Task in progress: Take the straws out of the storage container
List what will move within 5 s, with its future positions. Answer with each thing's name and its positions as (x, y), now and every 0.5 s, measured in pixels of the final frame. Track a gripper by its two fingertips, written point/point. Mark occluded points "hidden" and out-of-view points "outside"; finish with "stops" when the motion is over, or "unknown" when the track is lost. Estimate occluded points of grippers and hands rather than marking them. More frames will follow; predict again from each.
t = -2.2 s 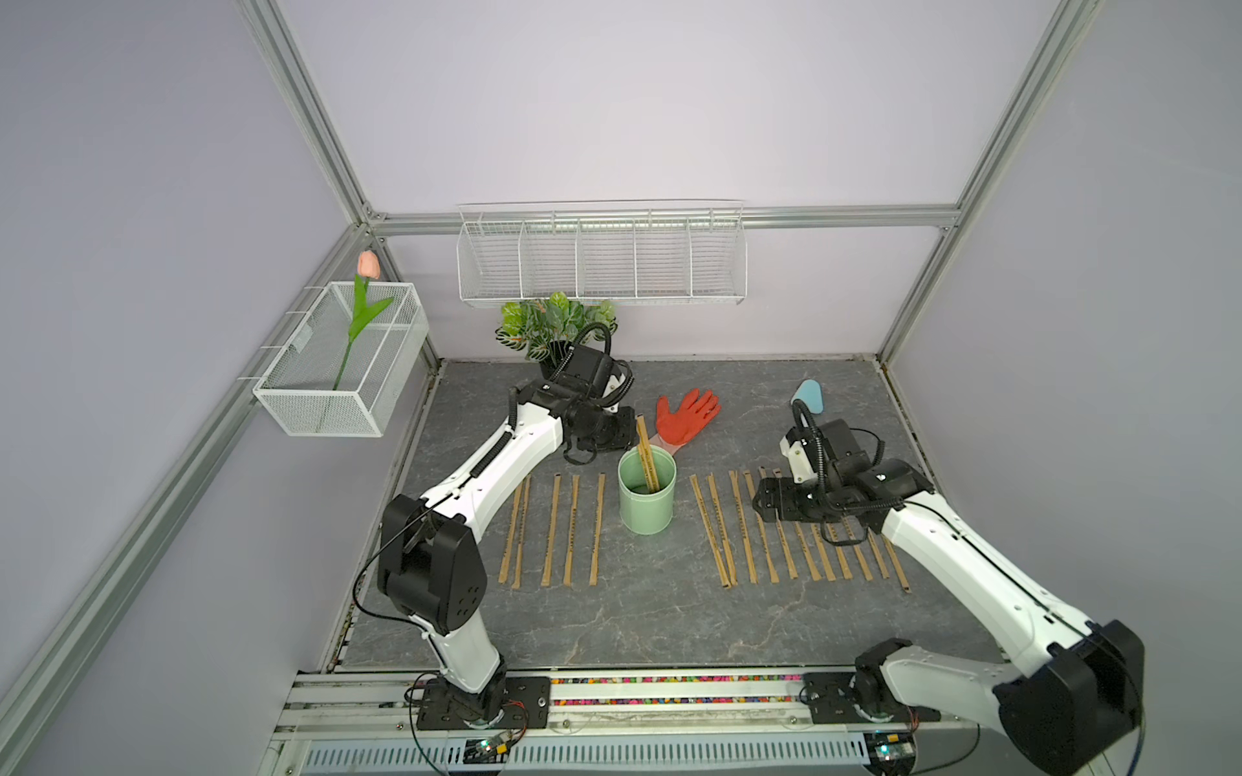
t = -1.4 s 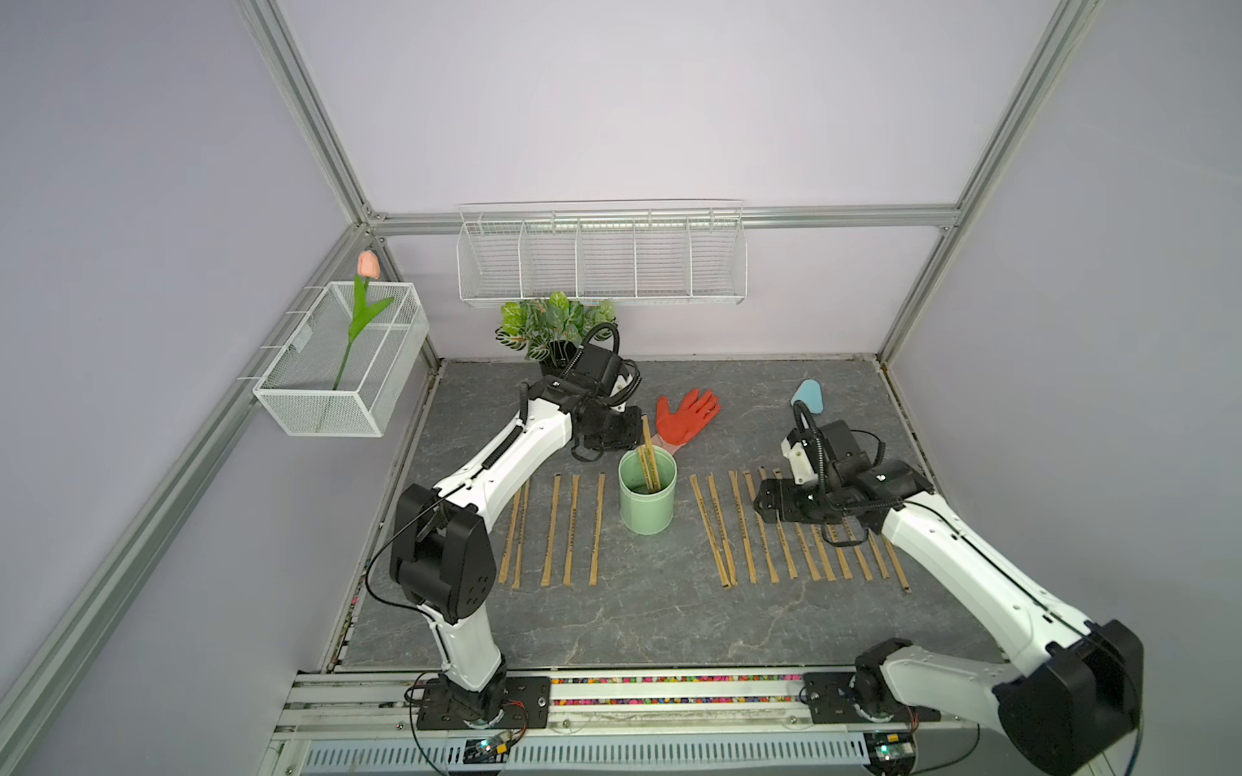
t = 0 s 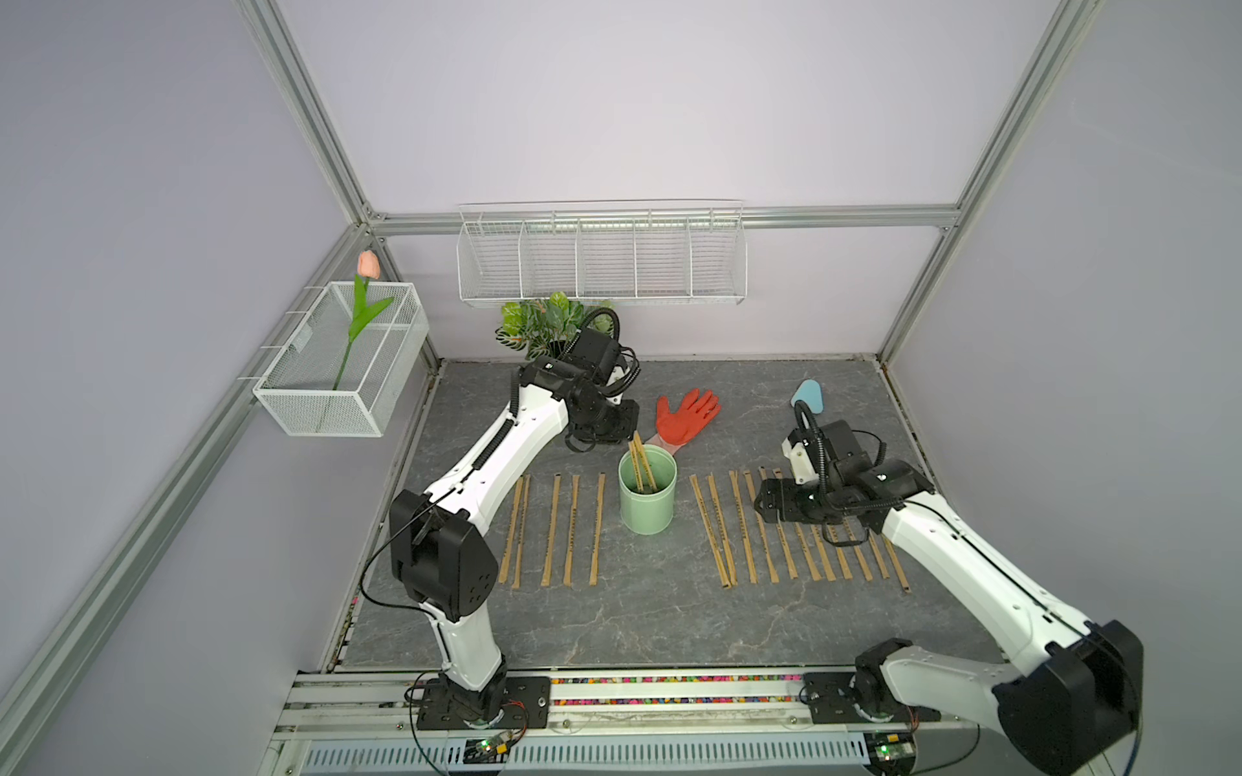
tan paper-wrapped straw: (644, 471) (639, 464) (617, 423) (567, 440) (521, 459) (494, 485) (481, 508) hidden hidden hidden hidden
robot's left gripper: (631, 438)/(632, 438) (629, 420)/(630, 420) (603, 381)/(604, 381) (540, 375)/(542, 375) (521, 409)/(522, 409) (495, 438)/(496, 438) (487, 457)/(489, 457) (493, 469)/(494, 469) stops
robot's right gripper: (756, 506)/(798, 508) (755, 506)/(797, 507) (754, 504)/(797, 506) (754, 502)/(796, 505) (754, 503)/(796, 505) (752, 506)/(794, 507) (750, 507)/(792, 508) (743, 508)/(784, 509) (739, 508)/(780, 509) stops

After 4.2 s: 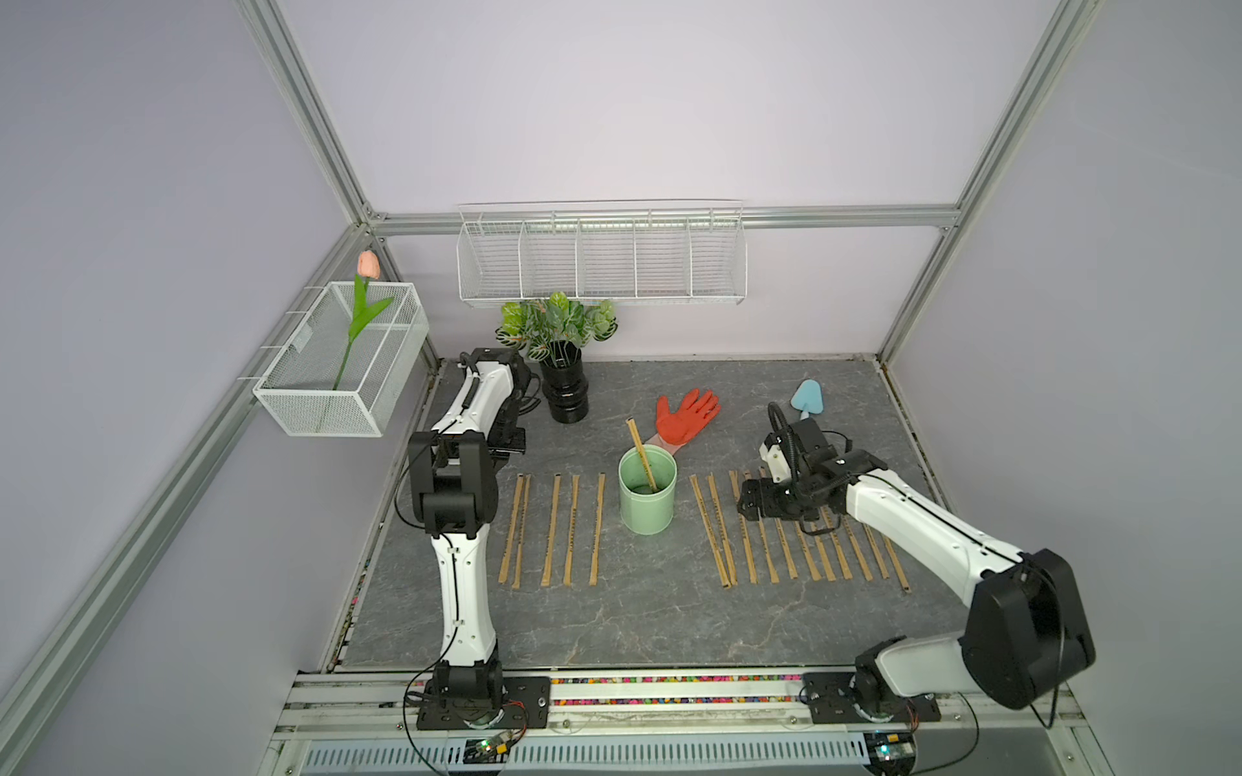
robot's left gripper: (492, 475)/(494, 475) (495, 477)/(497, 477) (494, 475)/(499, 475) (494, 476)/(500, 476) (502, 454)/(509, 454) (579, 431)/(596, 429) (621, 440)/(639, 438) (628, 442)/(643, 441) (637, 435)/(646, 434) (643, 429)/(645, 429) (638, 417)/(640, 417)
robot's right gripper: (739, 509)/(779, 510) (735, 511)/(774, 512) (733, 512)/(772, 513) (732, 514)/(772, 515) (733, 512)/(772, 513) (747, 499)/(788, 500) (758, 504)/(800, 506) (764, 507)/(806, 510) stops

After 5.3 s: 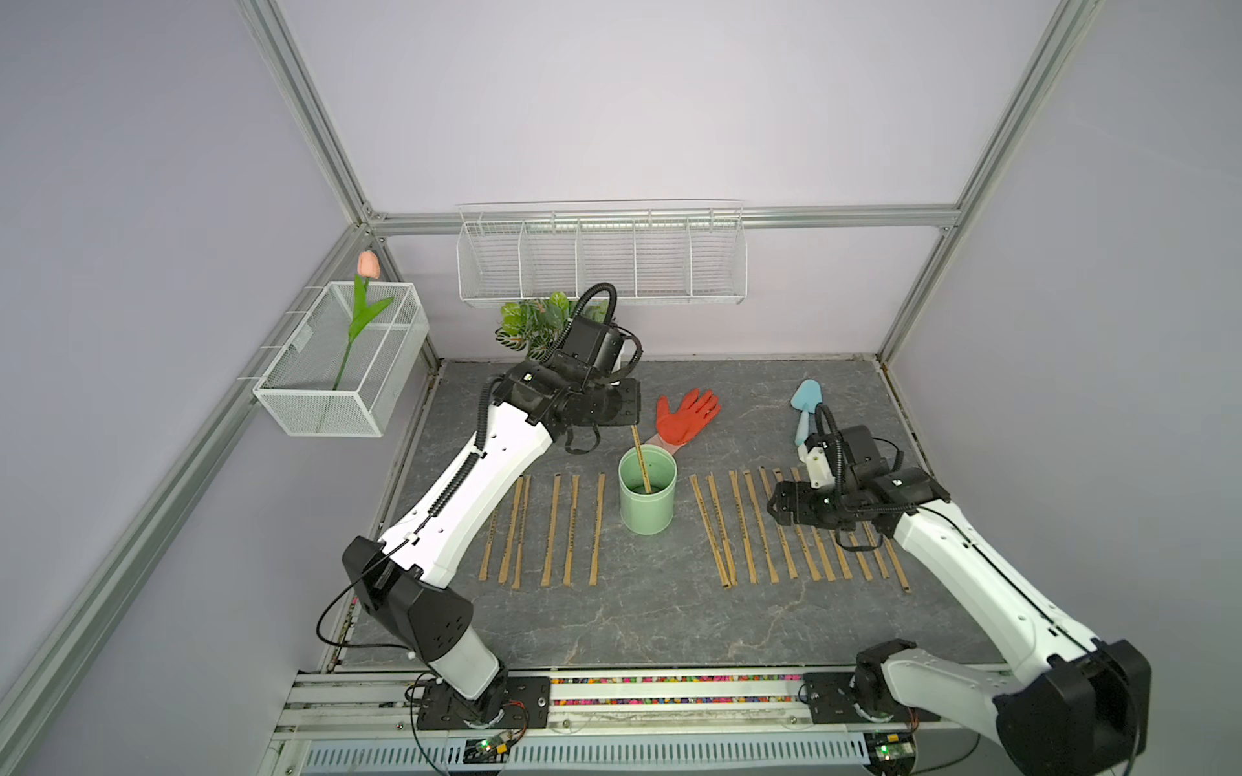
tan paper-wrapped straw: (642, 462) (579, 448) (521, 455) (491, 477) hidden hidden hidden (473, 520) (473, 520) (473, 520) hidden
robot's left gripper: (629, 406)/(631, 406) (584, 379)/(586, 379) (511, 401)/(513, 401) (486, 441)/(488, 441) (476, 460)/(478, 460) (477, 466)/(482, 467) (475, 466)/(484, 468) (446, 451)/(497, 444) (451, 471)/(499, 456) stops
robot's right gripper: (768, 508)/(811, 513) (770, 505)/(813, 509) (767, 507)/(809, 511) (761, 506)/(803, 510) (750, 507)/(790, 510) (745, 503)/(784, 506) (745, 502)/(783, 505) (759, 481)/(800, 482) (796, 480)/(842, 478) (817, 475)/(862, 477) (816, 464)/(860, 468)

